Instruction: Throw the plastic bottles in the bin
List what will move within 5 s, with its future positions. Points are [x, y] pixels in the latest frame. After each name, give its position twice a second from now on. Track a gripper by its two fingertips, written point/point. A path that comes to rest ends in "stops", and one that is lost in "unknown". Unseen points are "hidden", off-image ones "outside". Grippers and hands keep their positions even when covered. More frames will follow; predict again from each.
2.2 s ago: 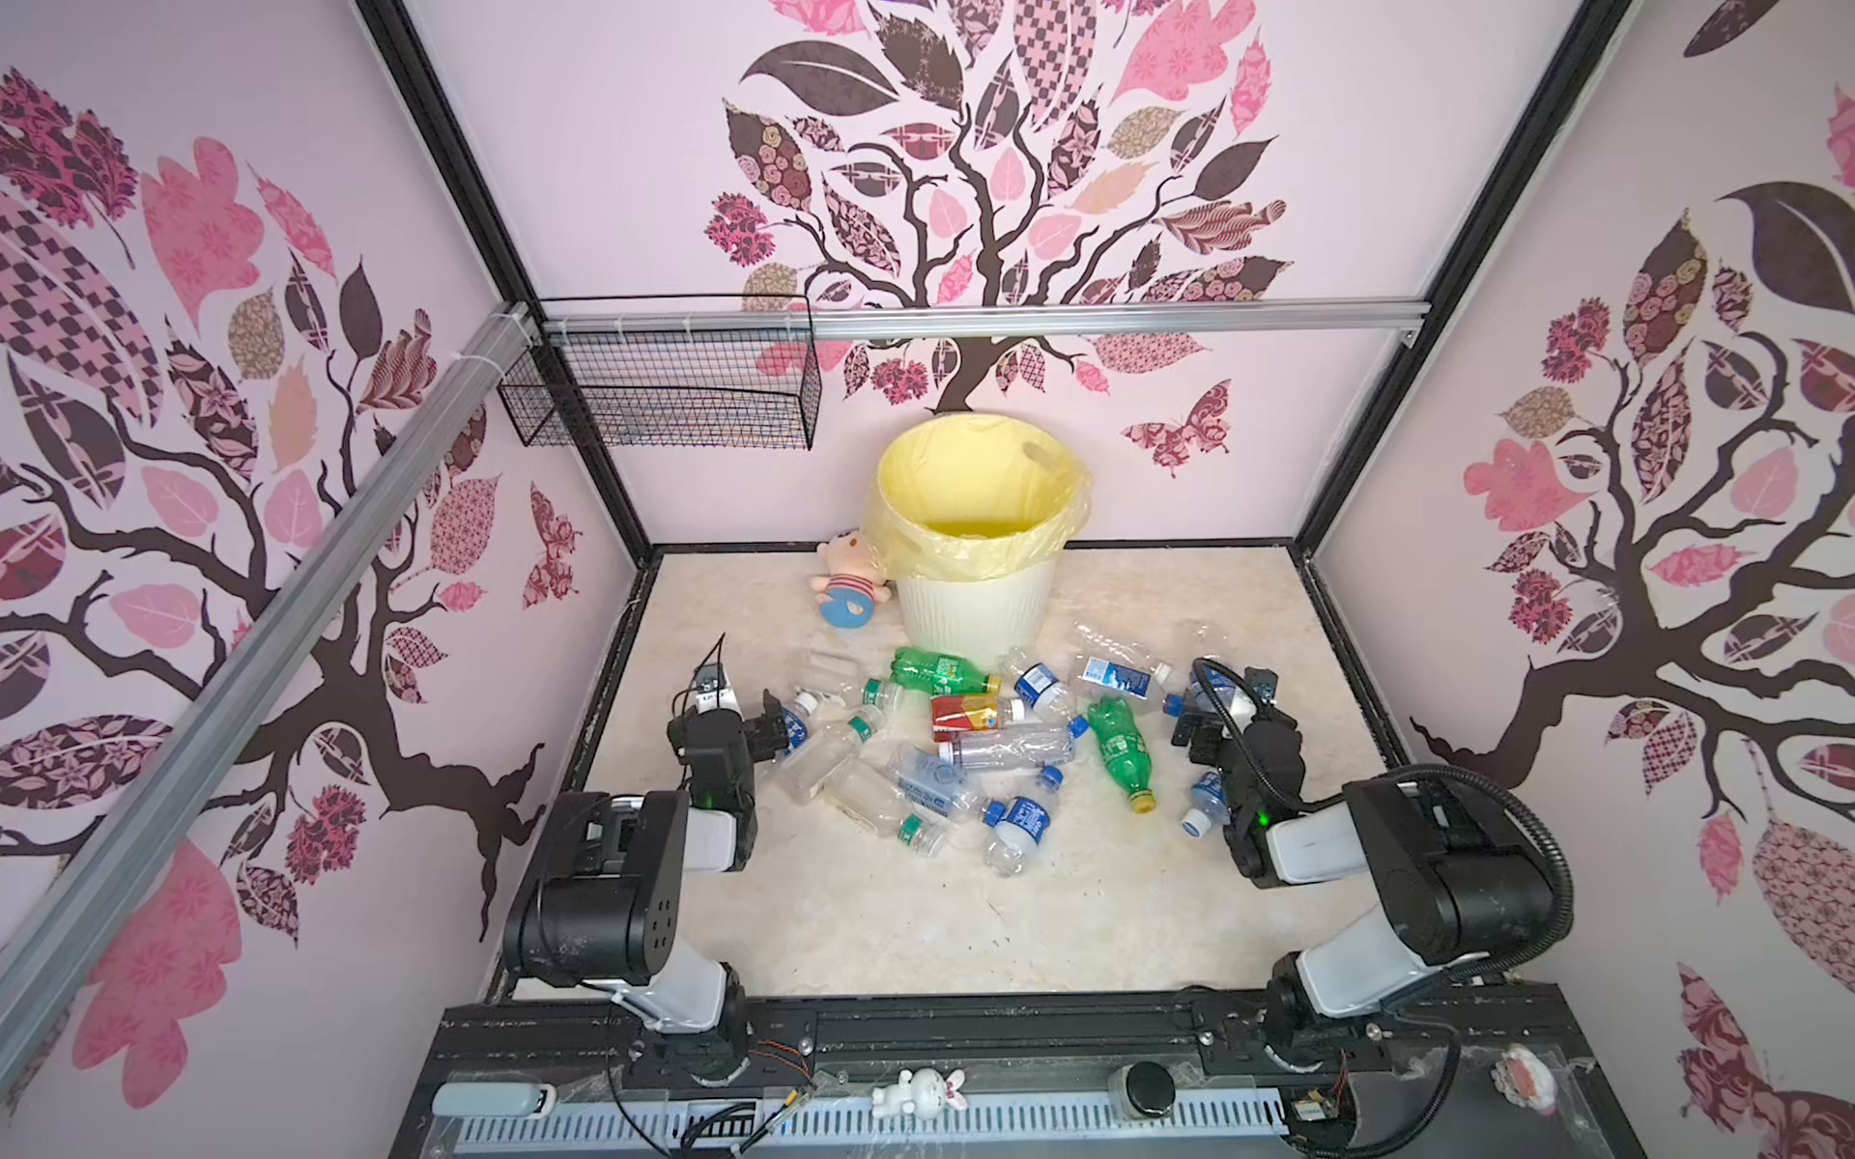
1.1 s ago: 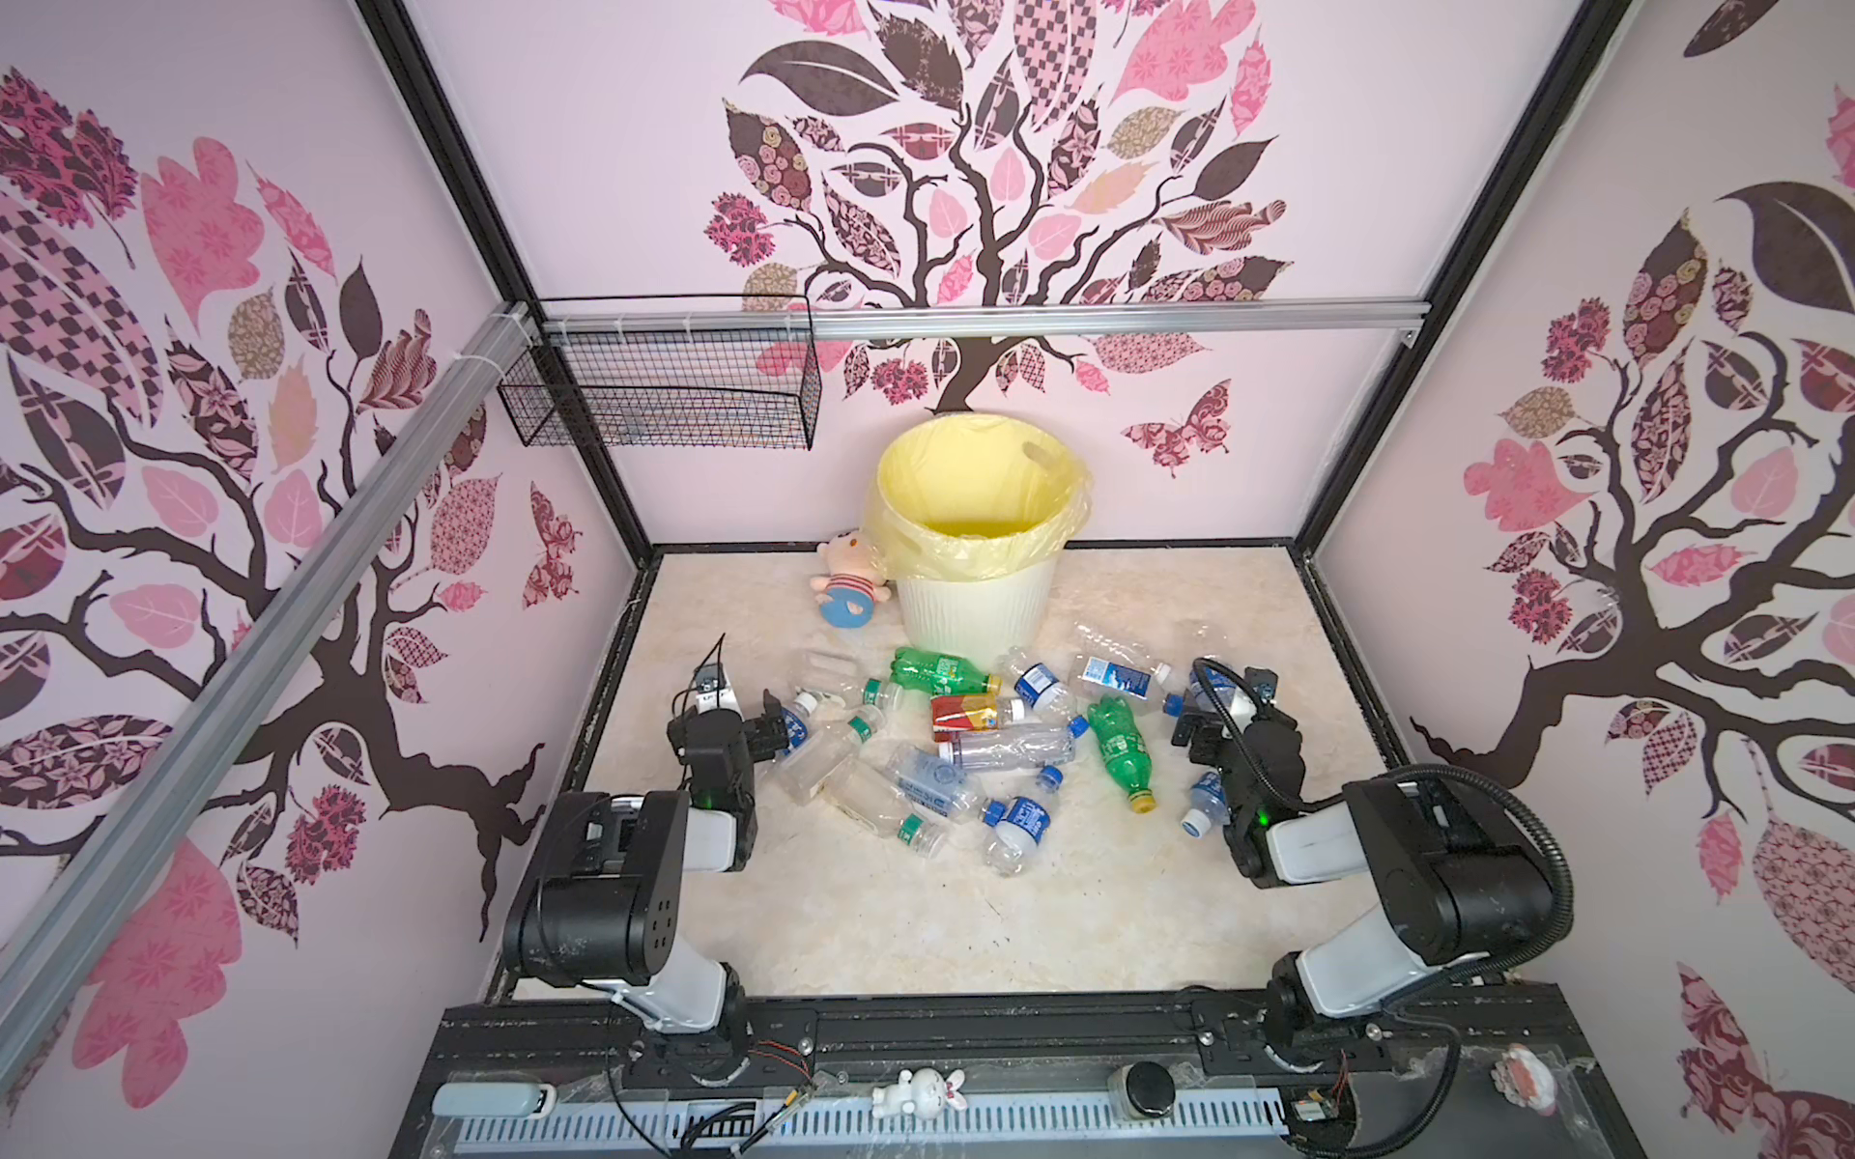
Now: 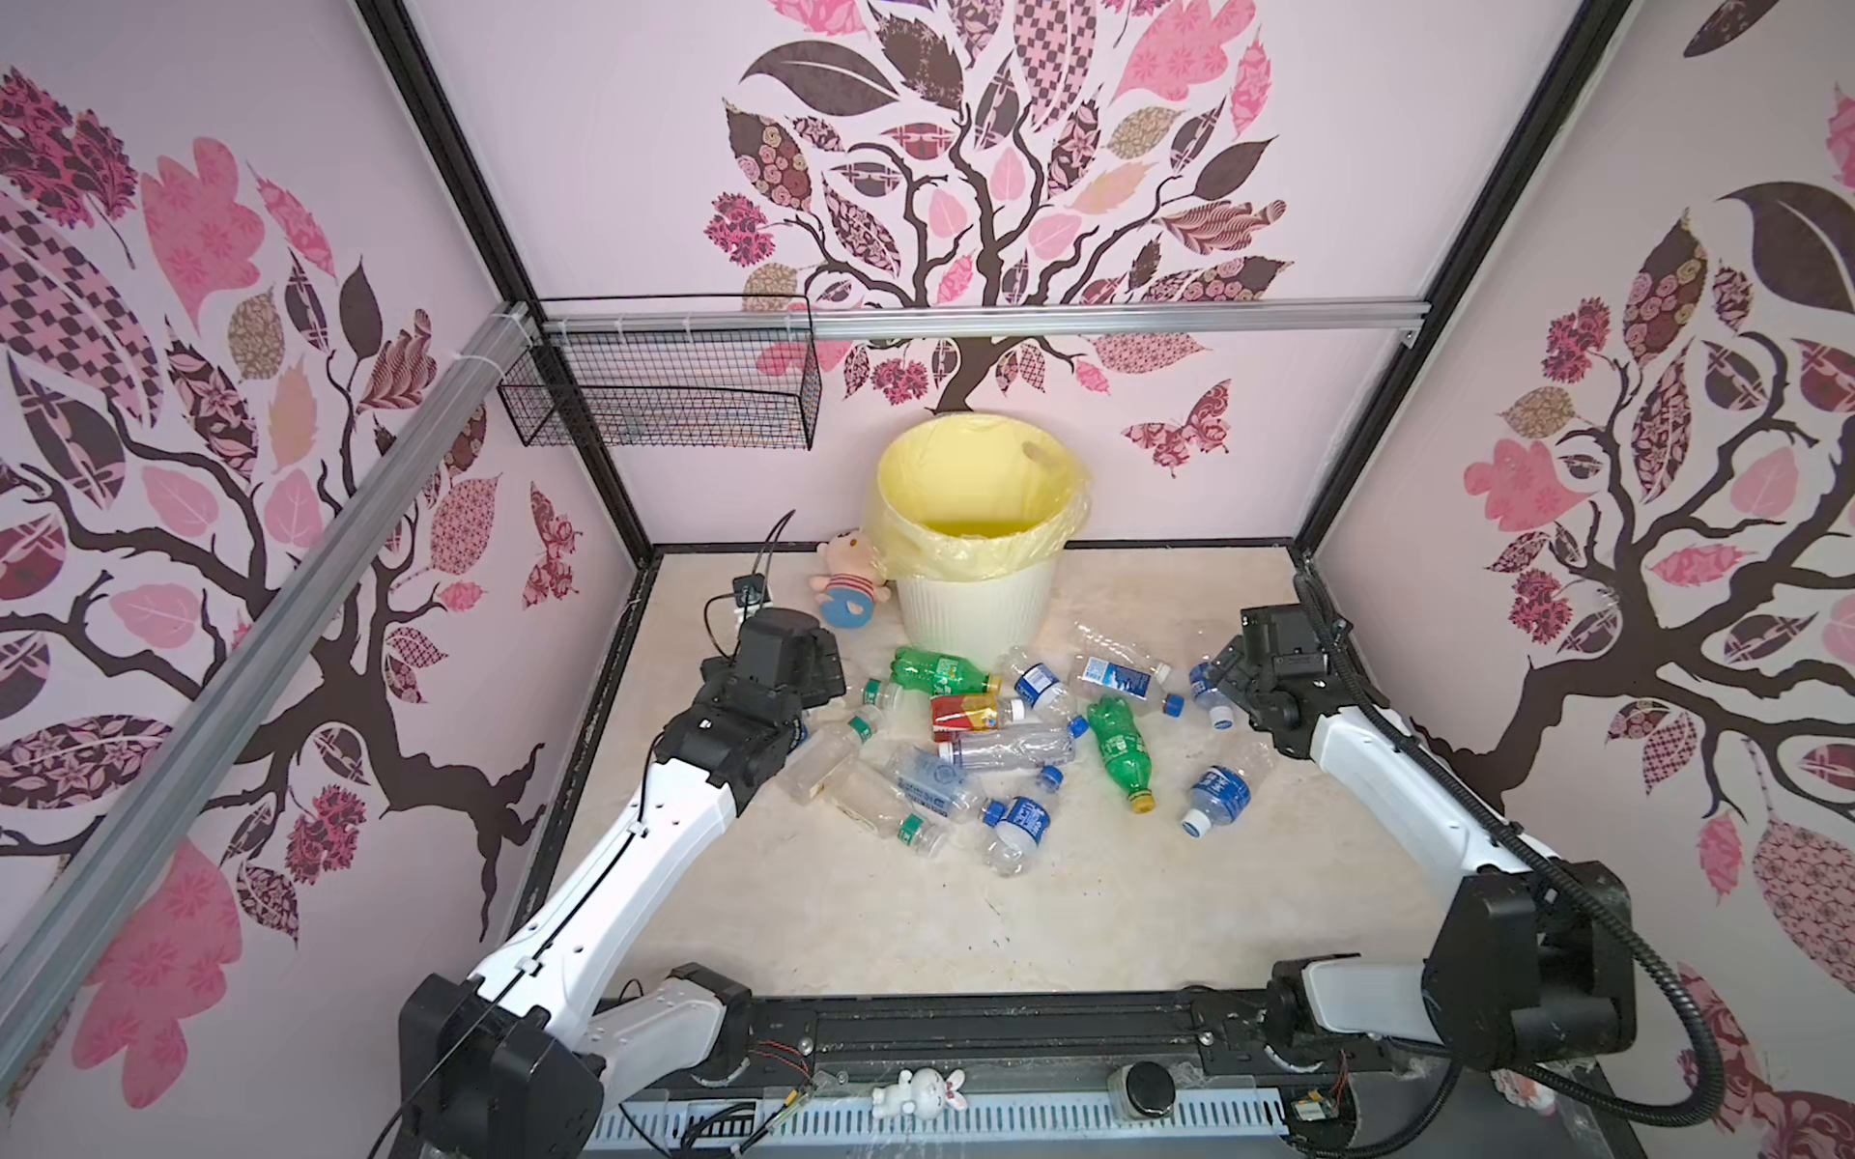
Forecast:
clear bottle with blue label: [1220, 794] [1220, 794] [1220, 794] [1219, 793] [1218, 786] [1220, 766] [1193, 616] [1197, 392] [1128, 355] [959, 513] hidden
robot's left gripper: [739, 662]/[818, 645] [856, 700]/[934, 702] [910, 730]/[988, 740] [924, 709]/[1003, 723] [919, 681]/[996, 710] [941, 664]/[1016, 701] [972, 619]/[1049, 659] [947, 519]/[1039, 546] [858, 461]/[958, 471] [832, 497]/[929, 502] [781, 532]/[871, 523]
robot's right gripper: [1230, 663]/[1292, 712] [1204, 740]/[1265, 790] [1199, 766]/[1264, 812] [1198, 763]/[1249, 794] [1201, 766]/[1241, 791] [1204, 771]/[1241, 796] [1180, 588]/[1217, 609] [1159, 397]/[1196, 412] [1126, 255]/[1160, 270] [996, 413]/[1057, 431] [1019, 386]/[1082, 407]

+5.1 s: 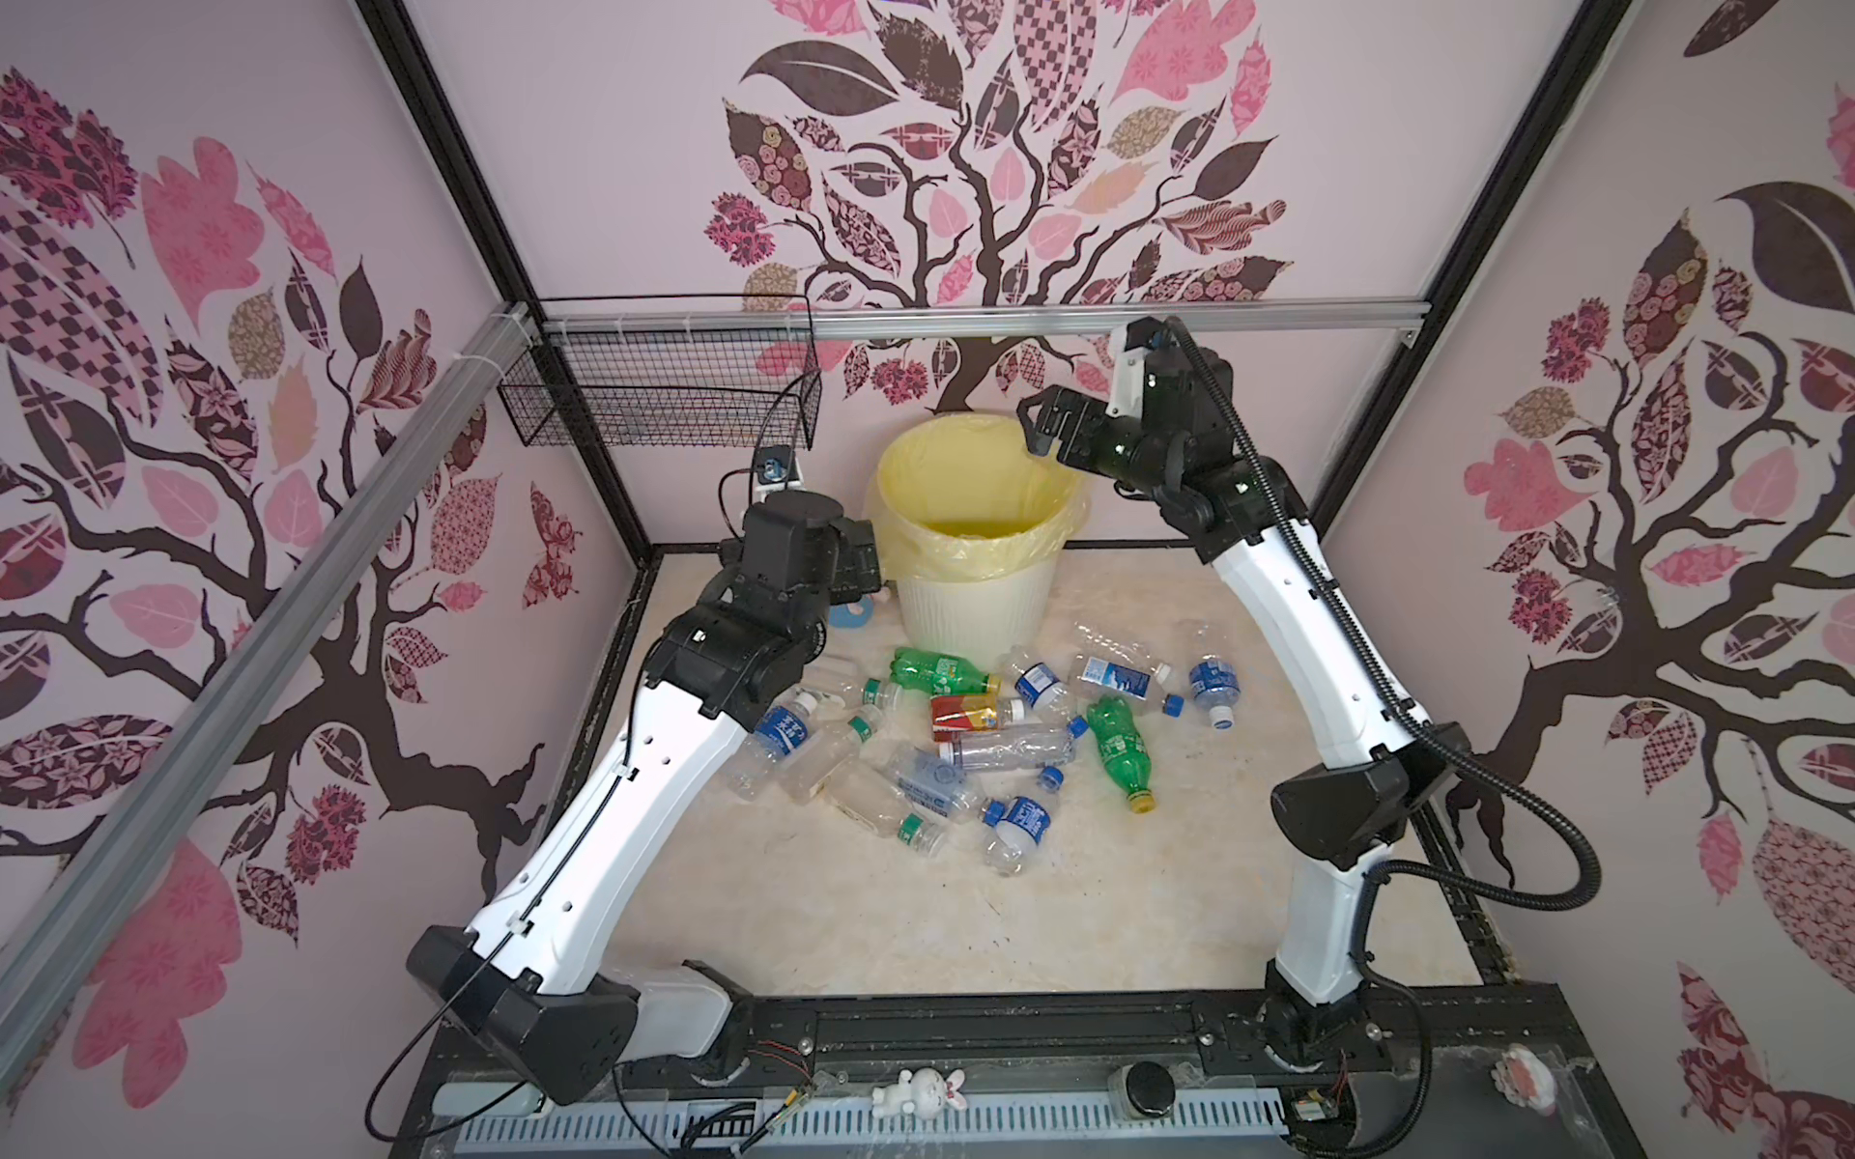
clear bottle with blue label: [771, 745] [771, 745] [771, 745] [771, 745] [770, 745] [767, 743] [763, 732] [760, 696] [778, 593] [864, 443] [935, 336]
robot's left gripper: [767, 541]/[856, 529] [703, 642]/[780, 612] [707, 722]/[779, 698] [729, 756]/[798, 735] [725, 759]/[787, 742] [735, 768]/[783, 756] [741, 766]/[780, 756] [744, 729]/[780, 716] [791, 631]/[826, 617] [846, 498]/[885, 486] [926, 381]/[977, 381]
robot's right gripper: [1017, 405]/[1081, 426] [954, 560]/[1025, 556] [915, 660]/[984, 643] [909, 684]/[978, 672] [907, 685]/[975, 673] [899, 694]/[966, 683] [898, 694]/[965, 682] [891, 661]/[959, 649] [909, 610]/[979, 599] [988, 520]/[1062, 520] [1052, 457]/[1136, 459]

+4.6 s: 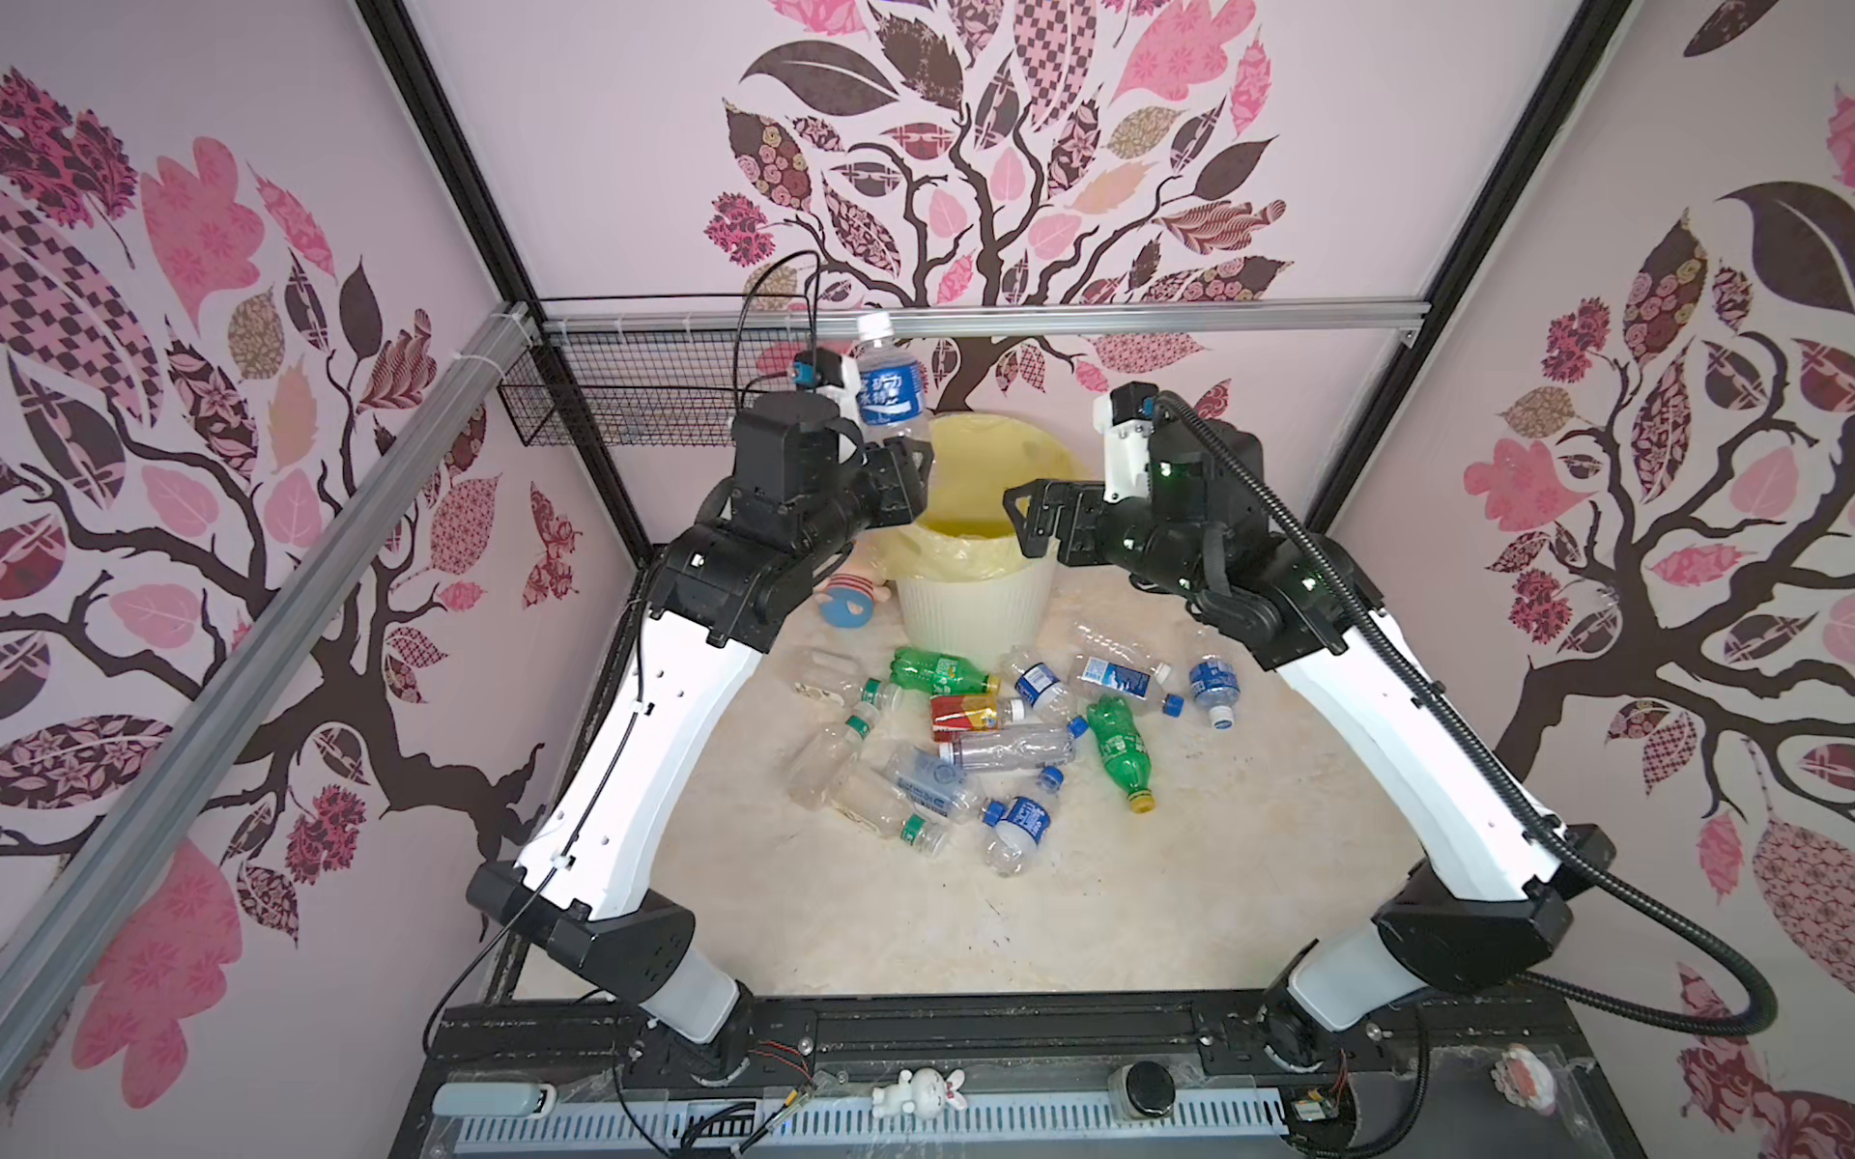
clear bottle with blue label: [890, 400] [951, 313] hidden hidden hidden hidden hidden hidden hidden hidden hidden
green bottle with yellow cap: [1119, 748] [1119, 748] [1119, 748] [1119, 748] [1119, 748] [1119, 748] [1118, 748] [1117, 748] [1118, 748] [1119, 705] [1085, 610]
robot's left gripper: [880, 459]/[923, 451] [929, 374]/[982, 373] [920, 464]/[993, 453] [878, 438]/[960, 423] [919, 548]/[997, 534] [970, 621]/[1046, 616] [957, 648]/[1032, 643] [951, 650]/[1027, 648] [939, 640]/[1017, 641] [921, 619]/[1000, 618] [935, 555]/[1007, 527]
robot's right gripper: [1007, 497]/[1084, 497] [1061, 453]/[1146, 456] [1063, 475]/[1146, 476] [1047, 492]/[1127, 497] [1075, 601]/[1149, 615] [1112, 719]/[1182, 735] [1104, 759]/[1164, 775] [1097, 773]/[1145, 783] [1102, 773]/[1137, 779] [1106, 751]/[1139, 758] [1057, 628]/[1090, 629]

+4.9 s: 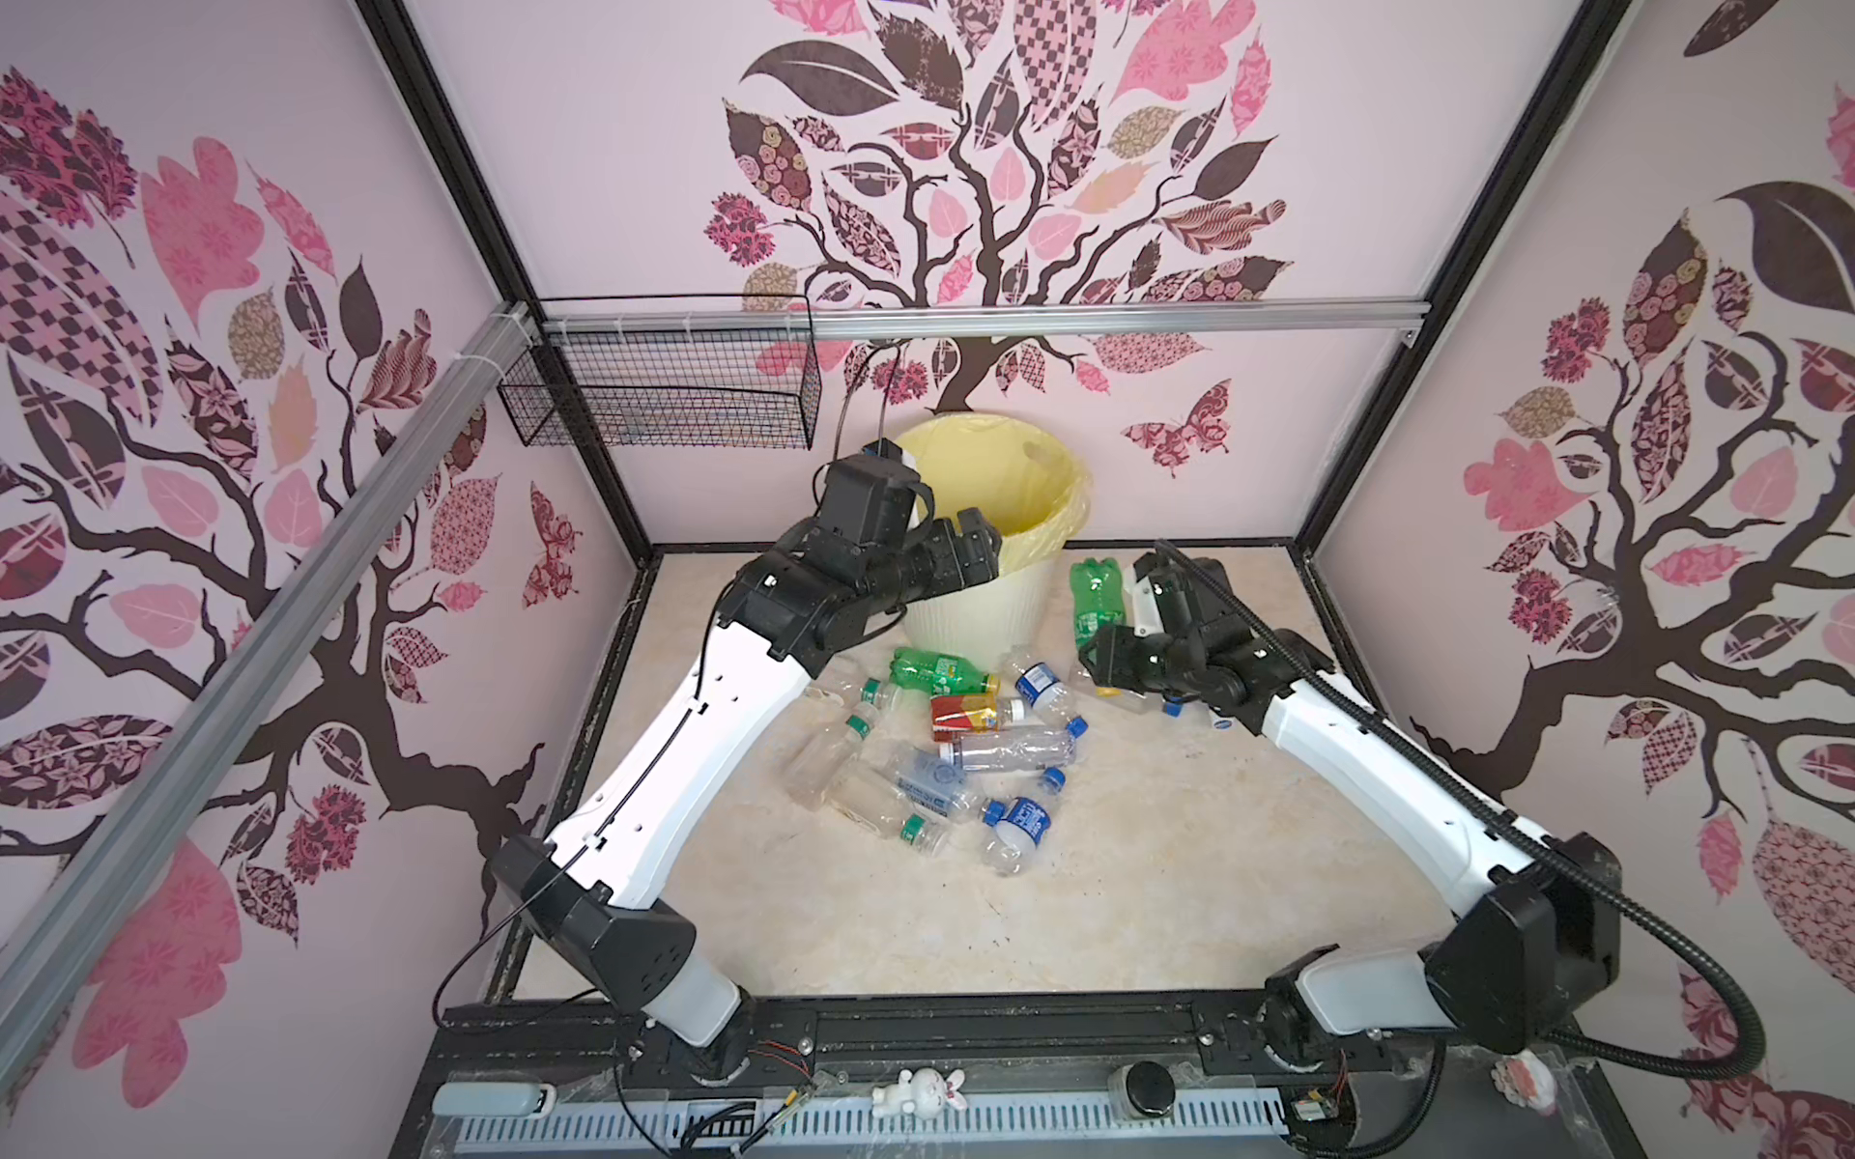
green bottle with yellow cap: [1099, 623] [1049, 574] [1036, 566] [1023, 559] [989, 523] [929, 392] [944, 413] hidden hidden hidden hidden
robot's left gripper: [924, 562]/[998, 540] [964, 549]/[1029, 513] [979, 546]/[1037, 513] [996, 527]/[1040, 501] [970, 510]/[1007, 487] [895, 369]/[937, 346] [873, 307]/[918, 283] [904, 410]/[972, 377] [816, 462]/[886, 423] [760, 656]/[825, 615] [774, 760]/[841, 729]
robot's right gripper: [1081, 657]/[1114, 661] [1029, 612]/[1062, 610] [1013, 594]/[1044, 590] [1003, 595]/[1032, 590] [988, 581]/[1042, 571] [1007, 515]/[1072, 511] [1013, 514]/[1080, 515] [1012, 532]/[1079, 534] [1009, 533]/[1076, 537] [978, 595]/[1048, 591] [955, 638]/[1024, 628]

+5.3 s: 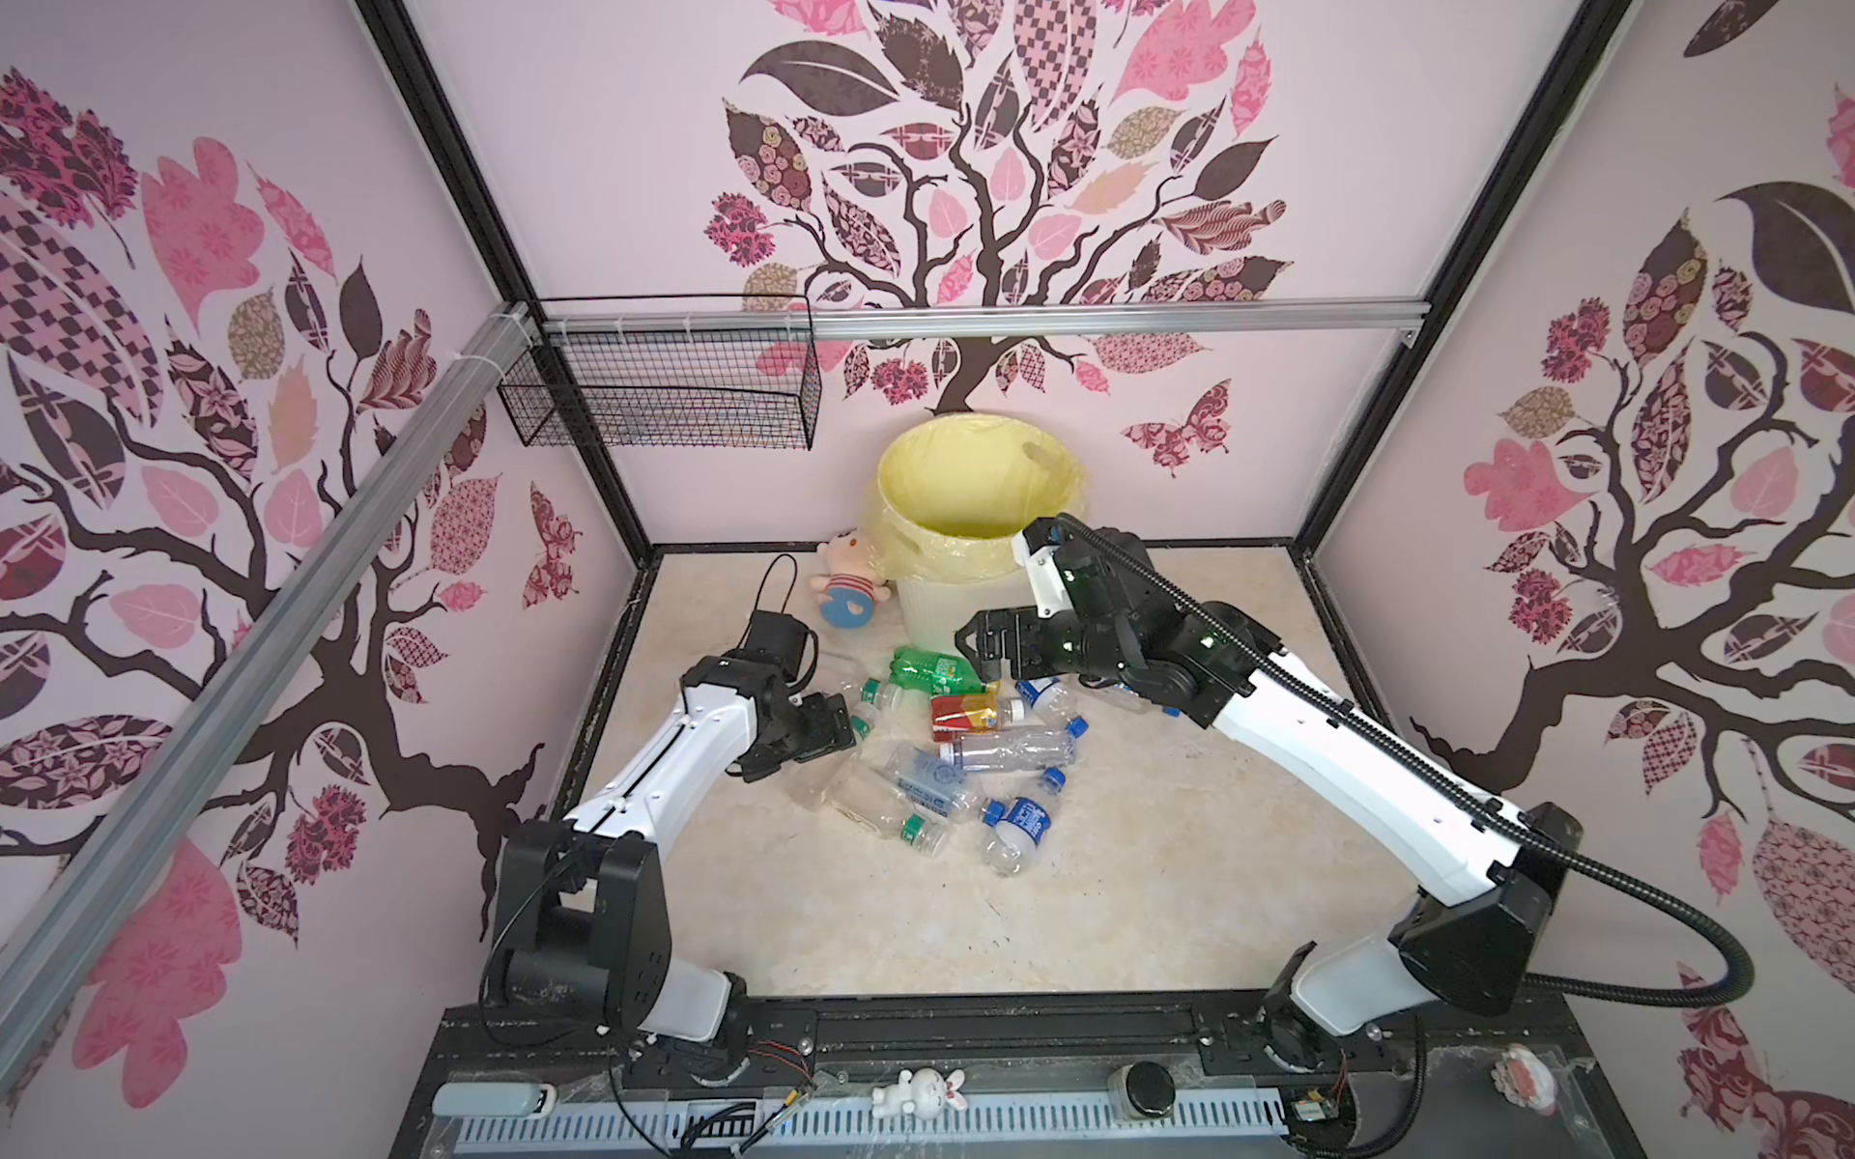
clear bottle with green neck band: [823, 762] [823, 762] [823, 762] [810, 756] [800, 750] [806, 698] [878, 628] [937, 571] [987, 524] [1036, 476] [1123, 316]
robot's left gripper: [780, 763]/[847, 740] [783, 773]/[842, 758] [786, 767]/[844, 756] [781, 776]/[838, 767] [786, 777]/[825, 771] [795, 722]/[834, 713] [849, 661]/[888, 655] [933, 642]/[974, 646] [937, 647]/[985, 653] [913, 586]/[996, 596] [905, 508]/[996, 511]
robot's right gripper: [955, 640]/[1025, 631] [957, 648]/[1026, 639] [954, 651]/[1023, 643] [954, 656]/[1023, 649] [954, 657]/[1023, 650] [942, 630]/[1012, 625] [954, 560]/[1017, 569] [939, 551]/[991, 559] [949, 555]/[974, 560] [1040, 409]/[1067, 417] [1144, 242]/[1179, 252]

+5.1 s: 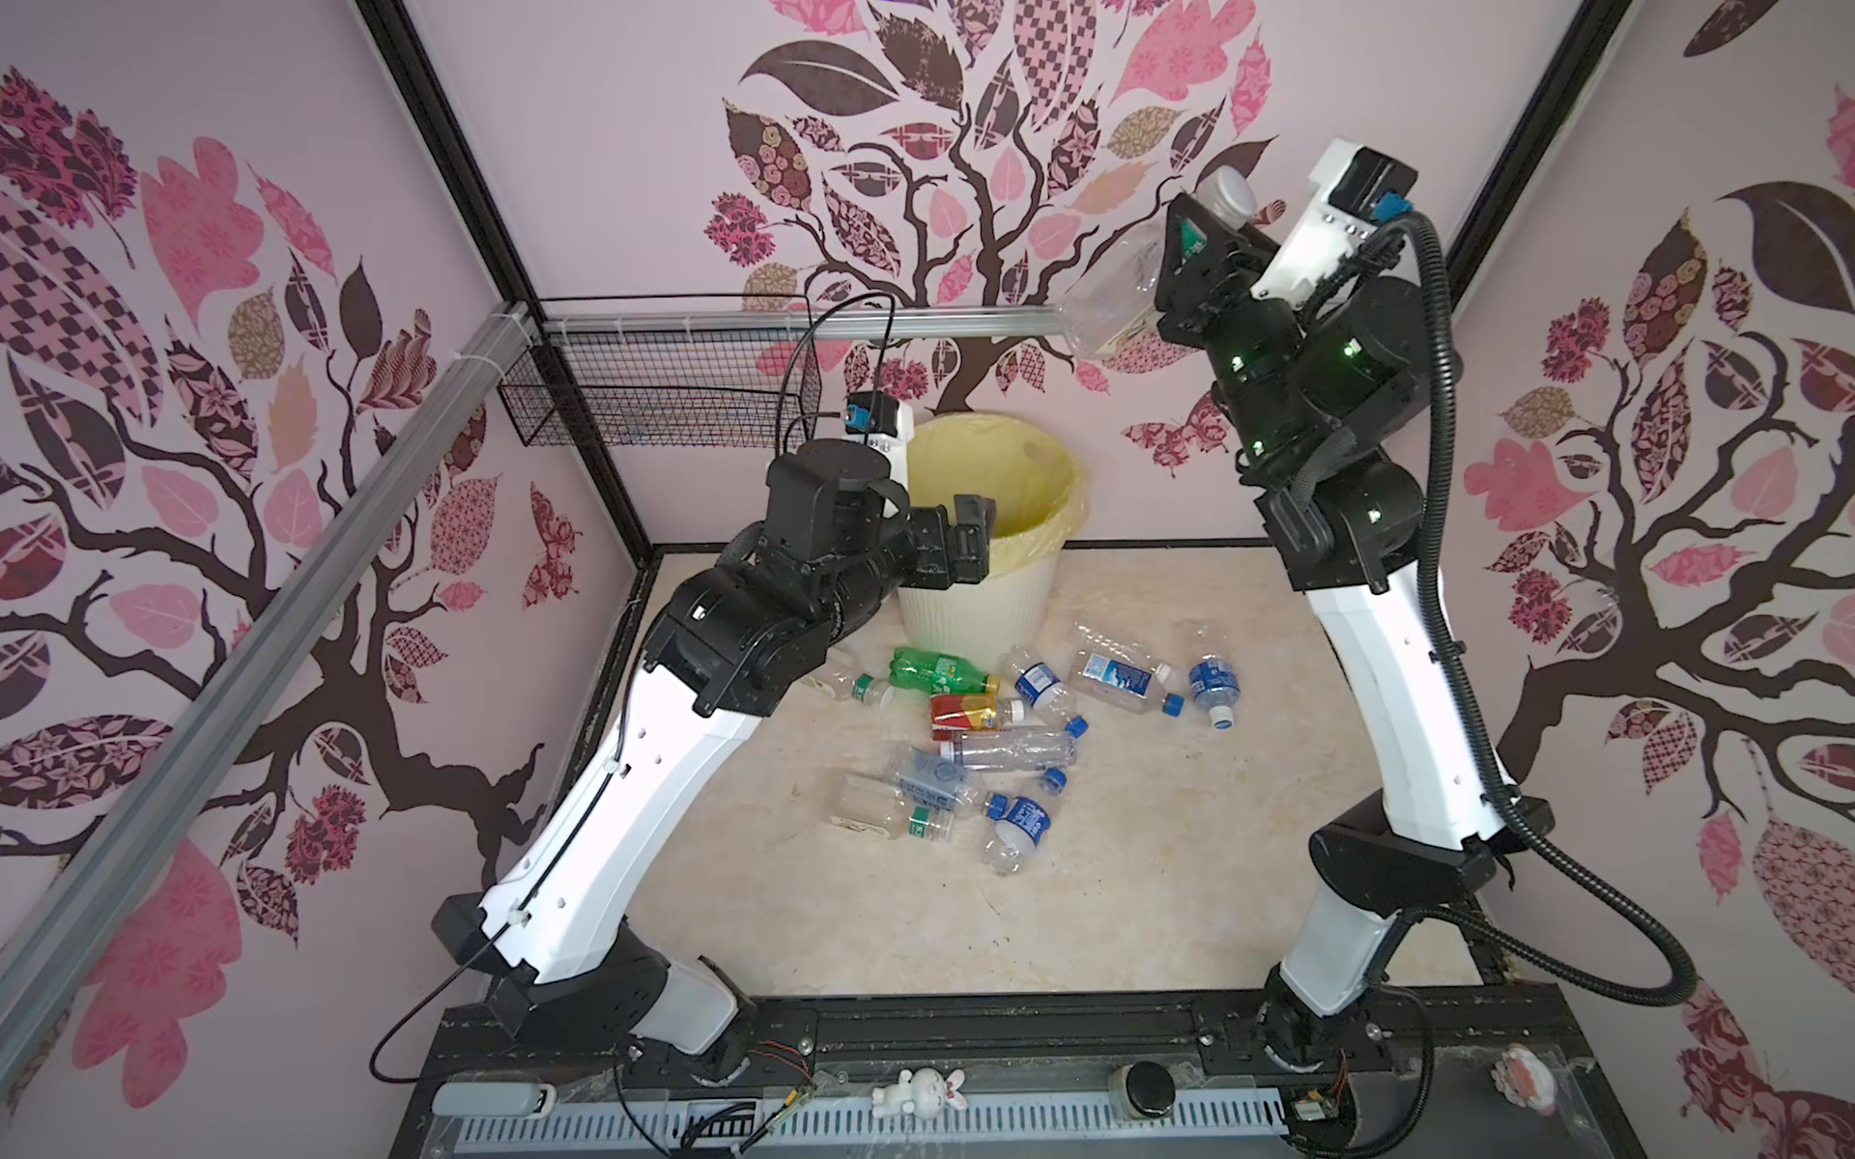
clear bottle with green neck band: [1142, 278] [966, 468] hidden hidden hidden hidden hidden hidden hidden hidden hidden
clear bottle with green neck band: [838, 678] [838, 678] [838, 678] [838, 678] [838, 678] [838, 678] [838, 678] [836, 679] [829, 681] [840, 658] [881, 617]
robot's left gripper: [898, 505]/[990, 507] [852, 536]/[936, 522] [843, 555]/[926, 535] [836, 585]/[915, 561] [785, 638]/[847, 590] [777, 692]/[820, 638] [787, 681]/[824, 630] [797, 677]/[825, 642] [795, 680]/[820, 653] [797, 641]/[821, 611] [848, 607]/[871, 577]
robot's right gripper: [1166, 207]/[1201, 219] [987, 386]/[1048, 398] [993, 376]/[1064, 390] [1007, 434]/[1078, 447] [993, 530]/[1064, 533] [967, 609]/[1037, 597] [929, 660]/[998, 634] [929, 669]/[996, 641] [928, 670]/[995, 641] [919, 654]/[986, 632] [920, 636]/[984, 623]

